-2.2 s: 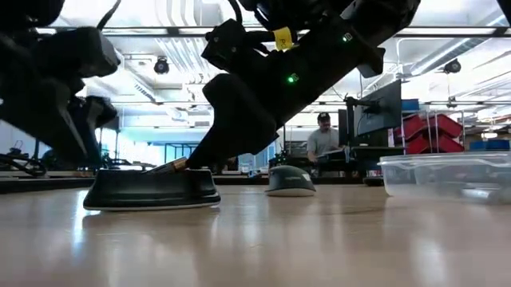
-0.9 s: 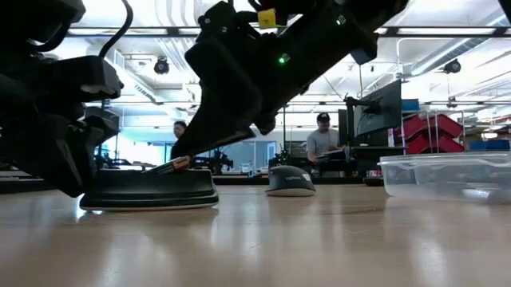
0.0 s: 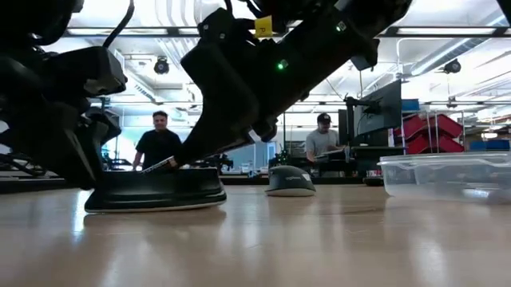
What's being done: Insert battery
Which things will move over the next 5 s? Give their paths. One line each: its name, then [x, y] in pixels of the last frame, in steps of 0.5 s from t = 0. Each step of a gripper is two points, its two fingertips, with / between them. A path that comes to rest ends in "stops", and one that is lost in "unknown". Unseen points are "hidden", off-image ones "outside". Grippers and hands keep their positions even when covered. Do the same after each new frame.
black and copper battery: [162, 166] [161, 169] [162, 170] [165, 170] [168, 170] [173, 170] [177, 170] [178, 171] [178, 171] hidden hidden
desktop calculator: [155, 191] [153, 191] [157, 192] [175, 191] [188, 190] [193, 189] [197, 189] [197, 189] [201, 189] [208, 188] [210, 187]
left gripper: [90, 189]/[102, 186] [97, 189]/[107, 184] [102, 187]/[112, 180] [130, 169]/[136, 164] [157, 161]/[160, 157] [172, 164]/[176, 160] [179, 168]/[183, 164] [179, 168]/[183, 164] [179, 171]/[183, 167] [177, 156]/[181, 151] [181, 159]/[186, 155]
right gripper: [174, 164]/[177, 162] [177, 167]/[181, 165] [180, 169]/[184, 166] [172, 168]/[177, 166] [169, 167]/[174, 166] [174, 167]/[178, 166] [178, 168]/[182, 166] [178, 169]/[183, 167] [179, 169]/[183, 167] [183, 163]/[188, 164] [195, 136]/[199, 138]

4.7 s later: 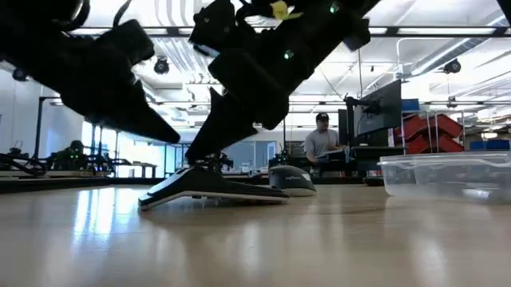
desktop calculator: [210, 187] [210, 187] [210, 187] [206, 185] [188, 153] [200, 139] [206, 131] [188, 147] [170, 163] [165, 171] [161, 180]
left gripper: [176, 143]/[180, 139] [185, 170]/[190, 166] [176, 196]/[185, 183] [171, 199]/[184, 182] [168, 200]/[176, 180] [156, 156]/[165, 142] [141, 122]/[151, 113] [115, 128]/[122, 121] [88, 134]/[94, 129] [83, 143]/[88, 138] [83, 145]/[88, 140]
right gripper: [186, 159]/[191, 161] [200, 120]/[205, 123] [231, 209]/[234, 179] [221, 206]/[231, 175] [196, 149]/[204, 132] [204, 130]/[213, 118] [208, 119]/[218, 112] [190, 135]/[201, 135] [171, 151]/[184, 158] [168, 160]/[182, 169] [167, 165]/[180, 176]

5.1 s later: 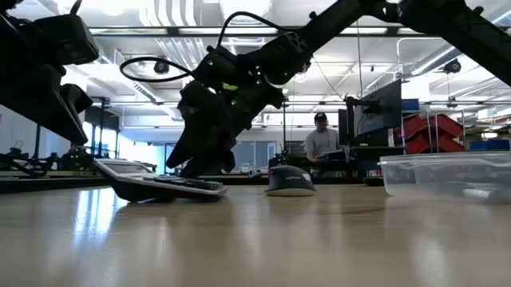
desktop calculator: [160, 183] [160, 183] [160, 183] [157, 183] [142, 183] [116, 183] [89, 184] [80, 183] [95, 182] [107, 180] [107, 180]
left gripper: [83, 145]/[88, 140] [68, 153]/[74, 149] [54, 162]/[60, 157] [43, 165]/[49, 161] [46, 151]/[53, 147] [74, 153]/[81, 149] [103, 155]/[109, 150] [113, 164]/[118, 159] [93, 184]/[98, 180] [93, 192]/[99, 188] [176, 153]/[180, 148]
right gripper: [167, 166]/[180, 177] [199, 178]/[206, 184] [231, 191]/[232, 191] [246, 199]/[242, 194] [188, 190]/[184, 186] [180, 130]/[180, 129] [172, 70]/[175, 72] [172, 45]/[176, 49] [183, 75]/[188, 79] [188, 91]/[192, 95] [164, 57]/[168, 61]

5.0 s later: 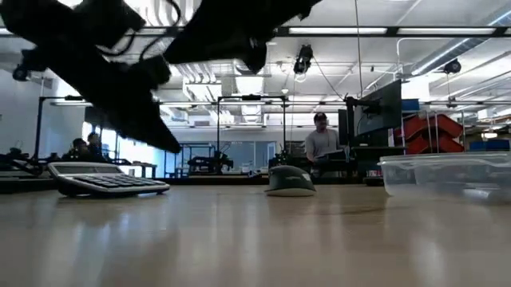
desktop calculator: [107, 180] [107, 180] [52, 181] [42, 181] stops
left gripper: [176, 153]/[180, 148] [175, 187]/[179, 183] [114, 188]/[120, 184] [139, 163]/[144, 158] [168, 142]/[174, 132] [178, 133]/[185, 116] [181, 129]/[189, 110] [182, 128]/[190, 109] [182, 128]/[190, 108] [183, 128]/[191, 108] [187, 121]/[195, 100]
right gripper: [164, 57]/[168, 61] [180, 44]/[184, 48] [194, 65]/[198, 69] [249, 86]/[254, 88] [279, 119]/[283, 122] [280, 142]/[304, 144] [270, 159]/[306, 158] [255, 177]/[296, 170] [259, 181]/[302, 174] [260, 191]/[304, 181] [255, 194]/[304, 181]

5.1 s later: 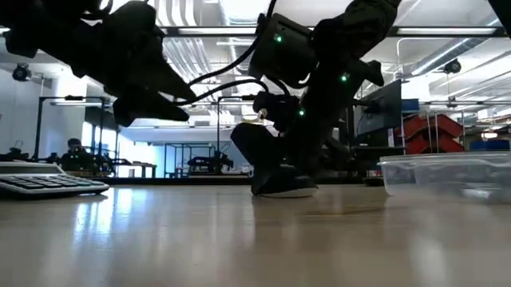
grey wireless mouse: [287, 182] [277, 179] [268, 177] [255, 165] [234, 138] [218, 104] [207, 81] [194, 72] [190, 100] [189, 138] [194, 164]
left gripper: [188, 119]/[196, 98] [193, 146]/[206, 121] [197, 173]/[216, 143] [201, 180]/[221, 146] [206, 154]/[215, 119] [208, 119]/[210, 87] [207, 93]/[203, 66] [198, 80]/[188, 55] [195, 104]/[181, 87] [192, 136]/[175, 130] [192, 159]/[177, 158]
right gripper: [254, 194]/[303, 180] [238, 189]/[293, 179] [221, 185]/[282, 178] [207, 166]/[270, 167] [194, 126]/[257, 141] [190, 78]/[242, 112] [184, 45]/[231, 92] [171, 35]/[219, 77] [177, 69]/[211, 97] [188, 114]/[204, 125] [196, 140]/[201, 142]

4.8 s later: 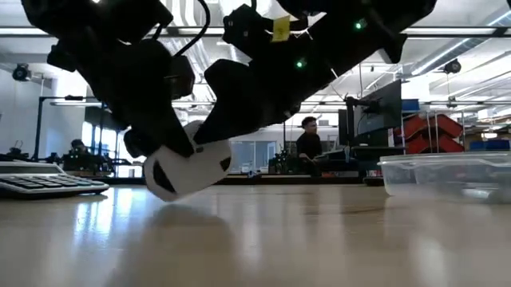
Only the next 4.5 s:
grey wireless mouse: [188, 161] [203, 170] [195, 176] [190, 176] [190, 177] [190, 178] [195, 178] [209, 177] [211, 179] [213, 181]
left gripper: [191, 155]/[172, 156] [193, 163]/[185, 161] [192, 169]/[197, 162] [187, 170]/[194, 160] [178, 158]/[184, 154] [164, 161]/[170, 157] [171, 179]/[177, 174] [182, 198]/[186, 191] [186, 187]/[193, 175] [191, 176]/[199, 159]
right gripper: [195, 140]/[200, 142] [199, 140]/[204, 142] [201, 143]/[206, 144] [199, 150]/[203, 152] [195, 153]/[200, 156] [195, 154]/[200, 157] [193, 157]/[198, 159] [189, 163]/[195, 162] [198, 168]/[203, 168] [206, 174]/[212, 174]

